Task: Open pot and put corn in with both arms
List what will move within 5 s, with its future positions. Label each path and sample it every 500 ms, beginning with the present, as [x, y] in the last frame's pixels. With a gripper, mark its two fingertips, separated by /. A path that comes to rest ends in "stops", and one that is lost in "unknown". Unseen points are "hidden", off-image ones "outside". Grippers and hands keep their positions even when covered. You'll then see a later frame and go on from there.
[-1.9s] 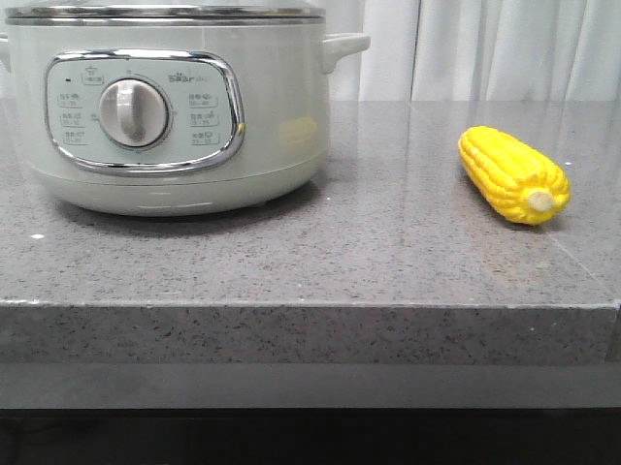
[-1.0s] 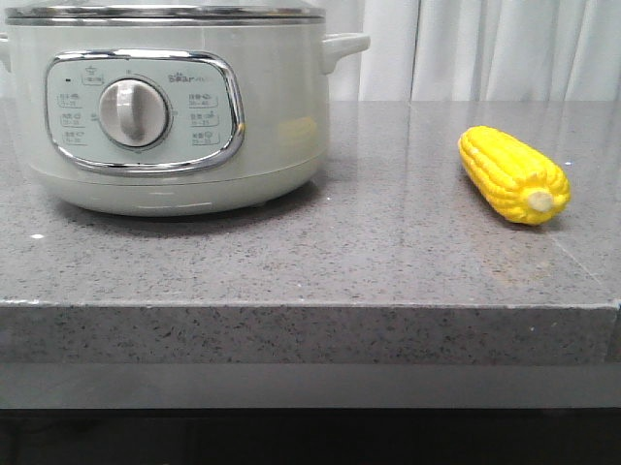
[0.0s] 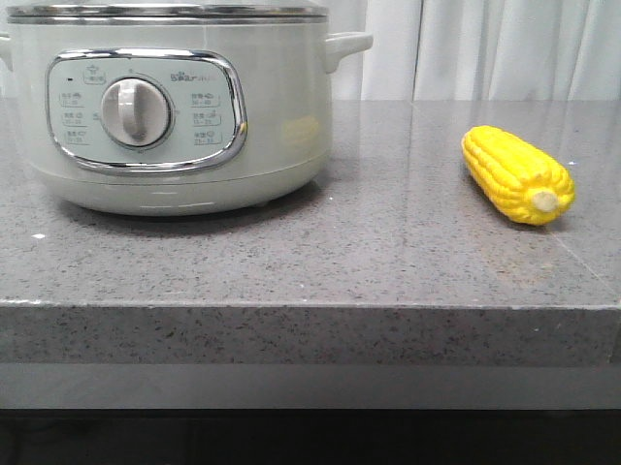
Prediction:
robot's right gripper: outside outside outside outside outside outside outside outside outside outside [501, 122]/[570, 137]

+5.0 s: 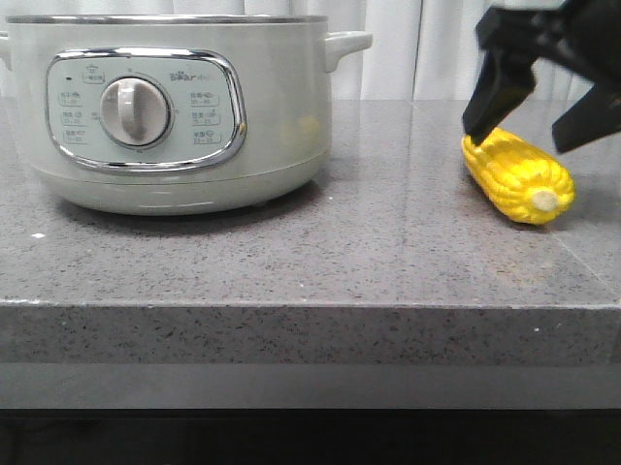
yellow corn cob: [514, 174] [511, 95] hidden [202, 35] hidden hidden hidden hidden hidden hidden hidden
robot's right gripper: [503, 115]/[573, 131] [493, 134]/[537, 144] outside [216, 13]/[258, 25] [213, 21]/[261, 35] outside/[263, 13] outside outside outside outside outside

